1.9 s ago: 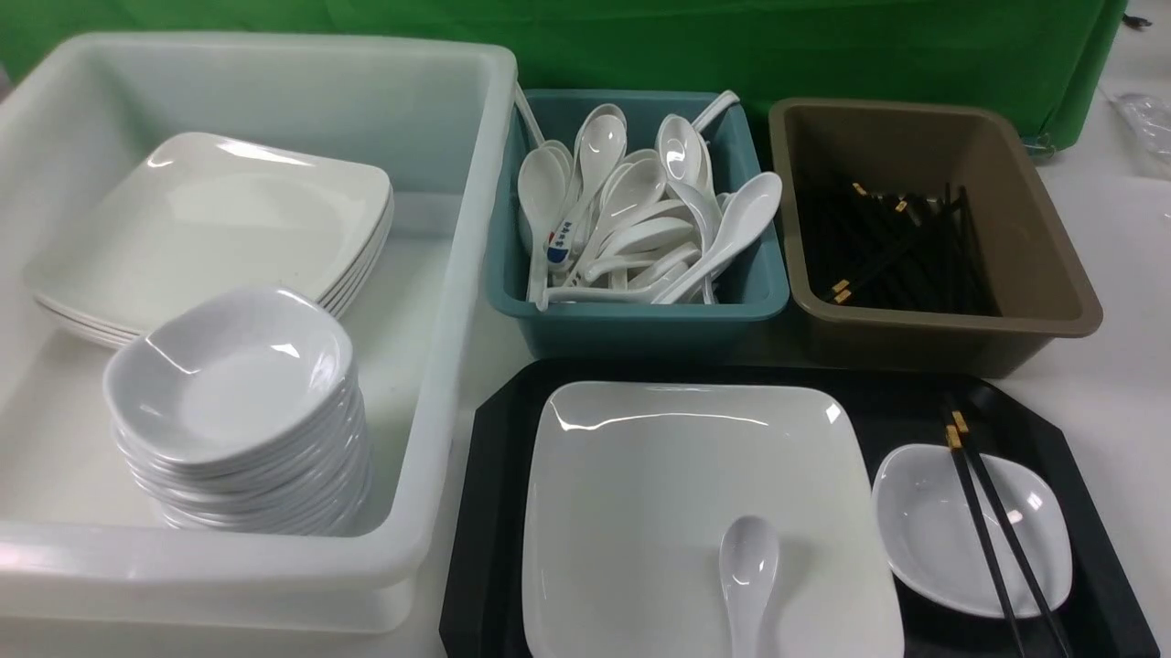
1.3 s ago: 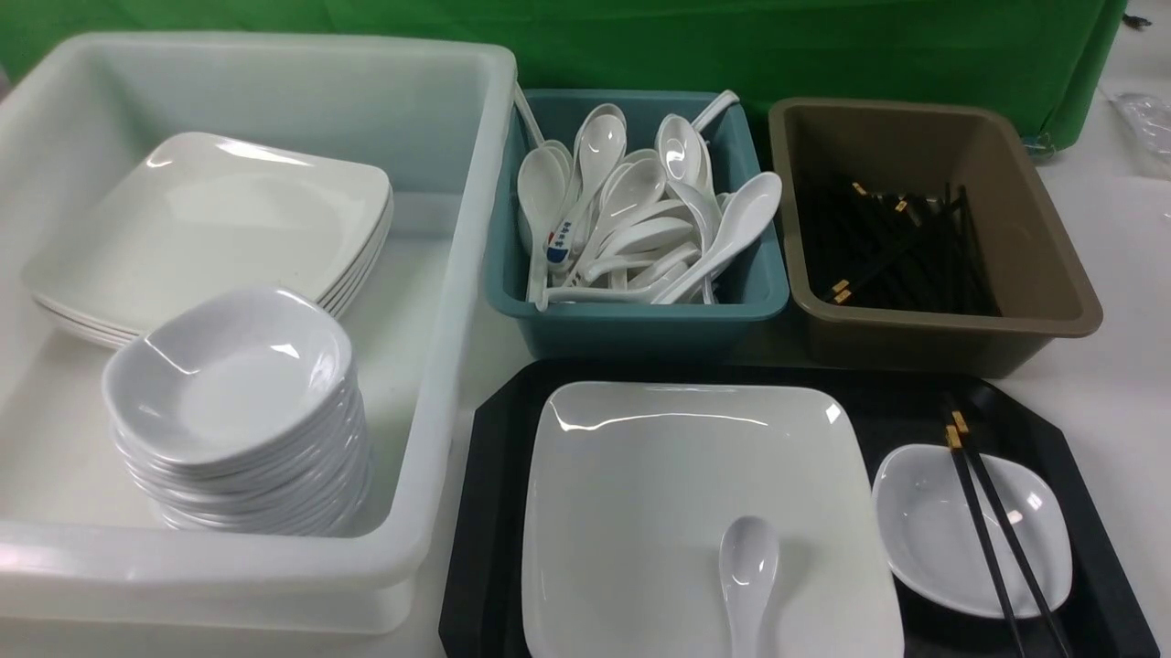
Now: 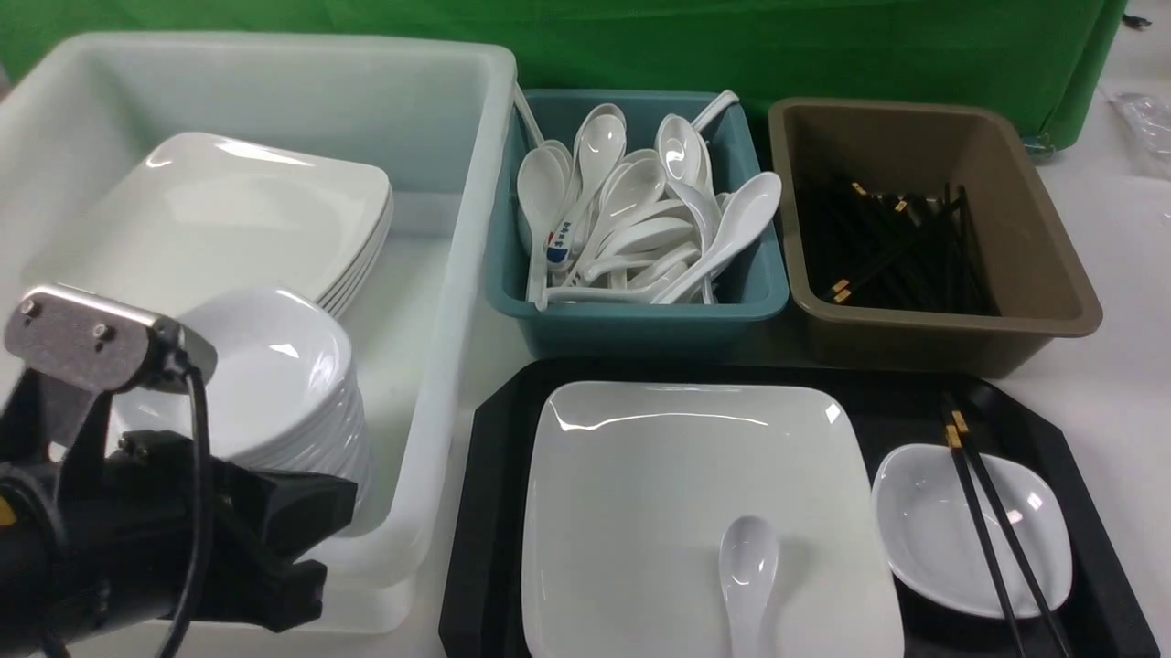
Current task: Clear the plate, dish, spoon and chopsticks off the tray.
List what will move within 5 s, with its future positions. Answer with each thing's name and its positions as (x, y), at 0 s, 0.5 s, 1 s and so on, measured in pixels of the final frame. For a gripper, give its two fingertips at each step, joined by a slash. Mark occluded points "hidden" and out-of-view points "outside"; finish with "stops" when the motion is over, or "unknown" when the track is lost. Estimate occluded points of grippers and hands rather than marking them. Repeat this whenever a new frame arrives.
black chopsticks with gold ends: (1003, 545) (1003, 545) (1003, 545) (1007, 544) (1026, 541) (988, 312) (916, 203) (904, 247) stops
robot's left gripper: (333, 501)/(336, 502) (326, 476)/(328, 478) (319, 484)/(322, 487) (317, 485)/(320, 487) (317, 485)/(320, 487) (288, 408)/(291, 410) (286, 403)/(289, 405) (287, 405)/(290, 408) (301, 438)/(304, 440) (308, 445)/(311, 448) (308, 446)/(311, 449)
robot's right gripper: outside outside (991, 440)/(1044, 429) (937, 479)/(1006, 467) (962, 506)/(976, 502) (921, 216)/(937, 213) (920, 79)/(936, 82) (969, 83)/(1005, 81) (970, 458)/(1003, 419) (922, 592)/(957, 528) (905, 560)/(917, 530)

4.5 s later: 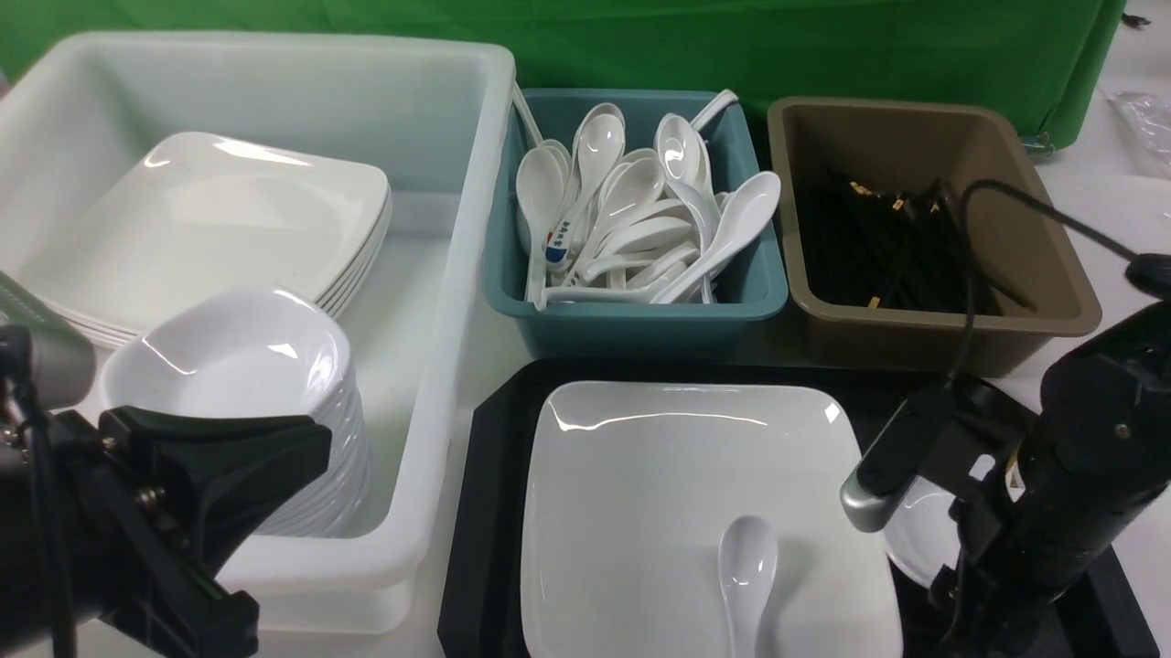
small white dish: (973, 523) (972, 512) (962, 408) (448, 256) (359, 300) (270, 344) (216, 370) stops
white soup spoon: (748, 592) (752, 592) (752, 592) (752, 592) (752, 592) (752, 592) (752, 592) (752, 592) hidden hidden (732, 168)
robot's left gripper: (308, 445)/(311, 448) (308, 446)/(311, 449) (307, 469)/(310, 472) outside outside outside (68, 570)/(71, 572) (525, 612)/(527, 614) (745, 641)/outside (726, 638)/outside (733, 407)/(751, 422)
robot's right gripper: (922, 592)/(957, 528) (905, 560)/(917, 530) (926, 460)/(931, 452) (362, 282)/(366, 271) (160, 302)/(165, 291) (162, 421)/(191, 336) (516, 260)/(523, 248) (1093, 489)/(1105, 479) outside outside outside

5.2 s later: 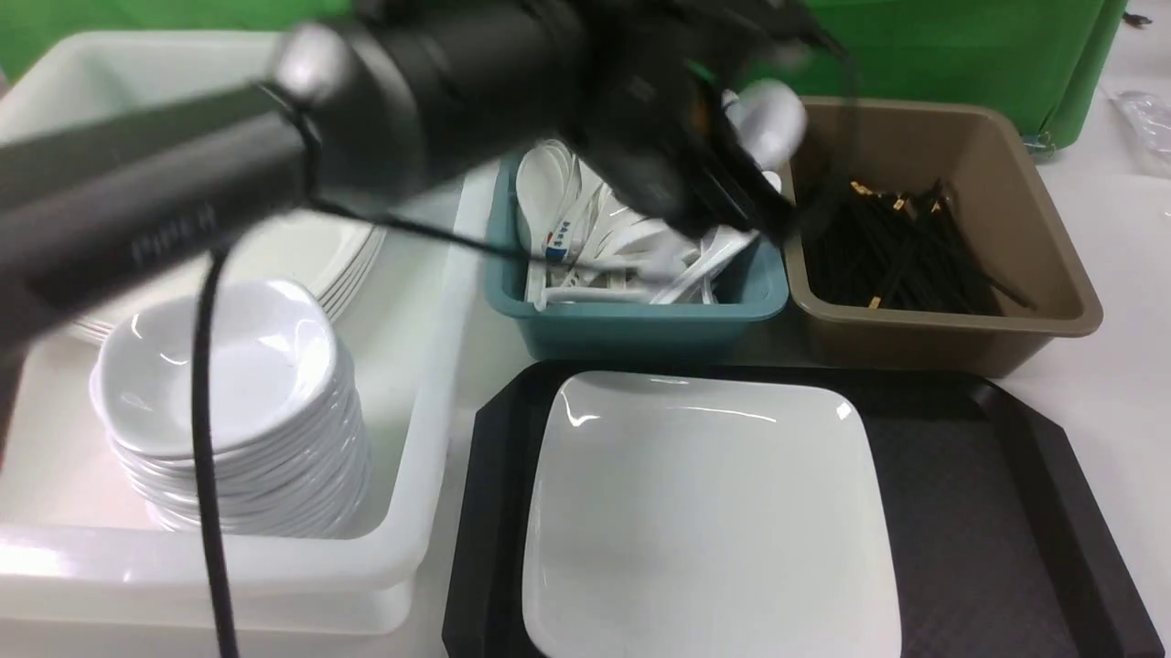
white soup spoon: (732, 168) (657, 195) (582, 221) (553, 232) stops
white square plate: (710, 523) (710, 523) (710, 523) (710, 523) (710, 523) (710, 523) (706, 514) (712, 474) (746, 406) (780, 339) (454, 242)
robot's left gripper: (677, 174)/(696, 183) (569, 139)/(612, 152) (611, 288)/(618, 298) (585, 612)/outside (582, 598)/outside (585, 598)/outside (578, 596)/(558, 633) (606, 614)/(598, 631) (638, 601)/(636, 608) (631, 487)/(630, 495) (242, 129)/(245, 136)
robot's right gripper: outside outside outside (1161, 548)/outside (1160, 550)/outside (1165, 558)/outside (1165, 558)/outside (1169, 564)/outside outside outside outside

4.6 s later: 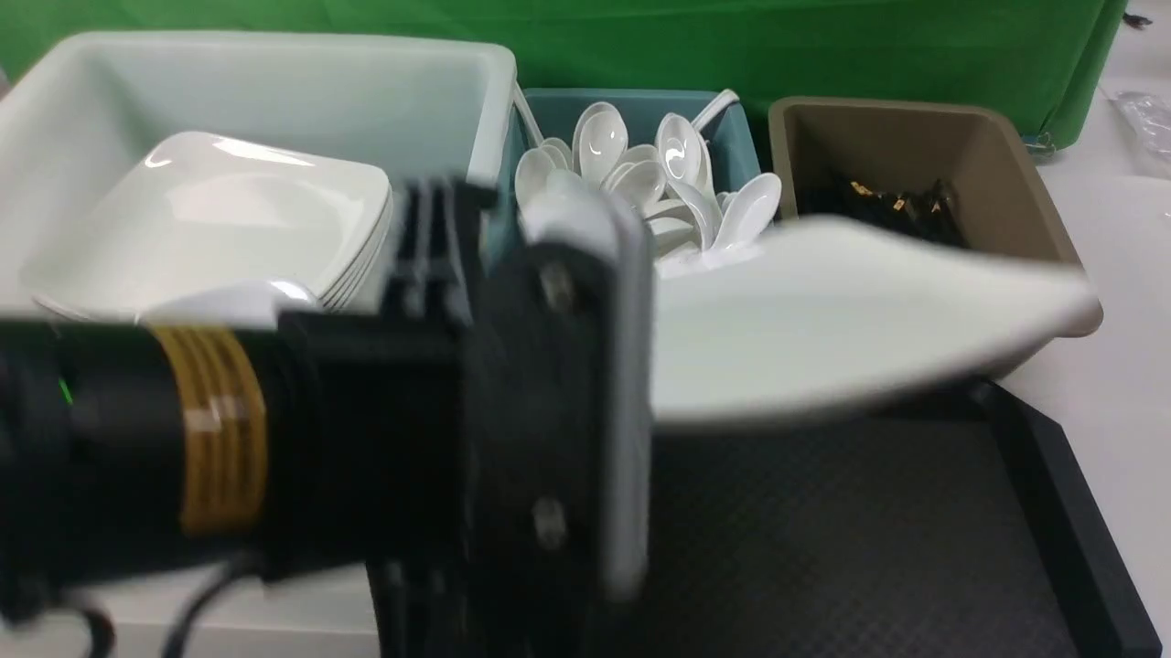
white square plate: (787, 325) (371, 221) (205, 201) (205, 223) stops
robot's left gripper: (600, 384)/(600, 394) (196, 155)/(199, 161) (182, 239)/(184, 244) (212, 223)/(216, 240) (205, 187)/(234, 270) (192, 123)/(270, 179) (114, 233)/(115, 234) (99, 436)/(101, 437) (110, 456)/(113, 458) stops

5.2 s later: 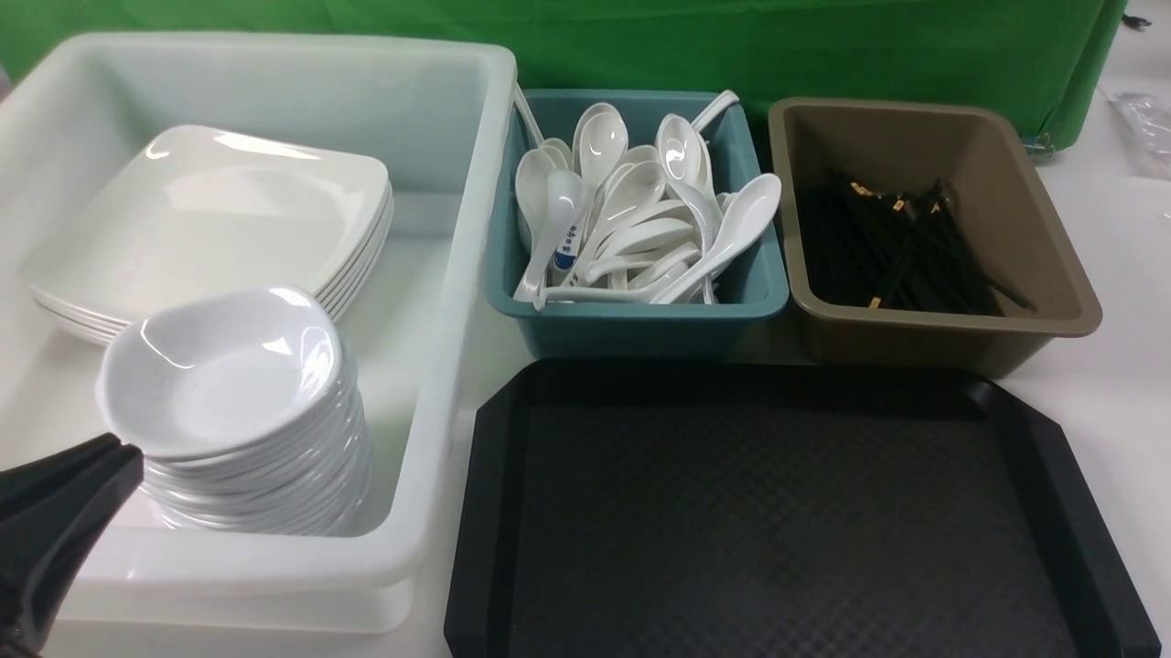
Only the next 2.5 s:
robot's left gripper: (111, 461)/(114, 463) (110, 461)/(113, 463) outside/(2, 577) (22, 609)/(25, 609) stops

